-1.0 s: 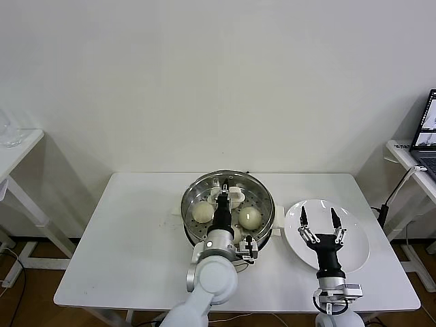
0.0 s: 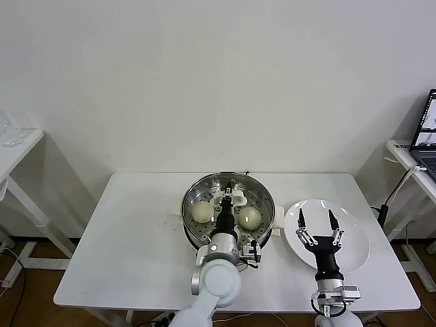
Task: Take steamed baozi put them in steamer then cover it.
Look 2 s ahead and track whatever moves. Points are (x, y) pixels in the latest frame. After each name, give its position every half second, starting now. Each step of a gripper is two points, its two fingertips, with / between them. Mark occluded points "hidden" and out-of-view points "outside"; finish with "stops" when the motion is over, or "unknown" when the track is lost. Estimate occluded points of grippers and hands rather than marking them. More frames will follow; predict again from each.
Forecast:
robot's left gripper: (230, 181)/(230, 184) (230, 182)/(230, 188) (225, 181)/(226, 199) (182, 182)/(198, 202) (115, 190)/(150, 200)
robot's right gripper: (332, 212)/(303, 211) (331, 211)/(302, 210) (329, 210)/(300, 209) (330, 208)/(301, 207) (334, 202)/(304, 201)

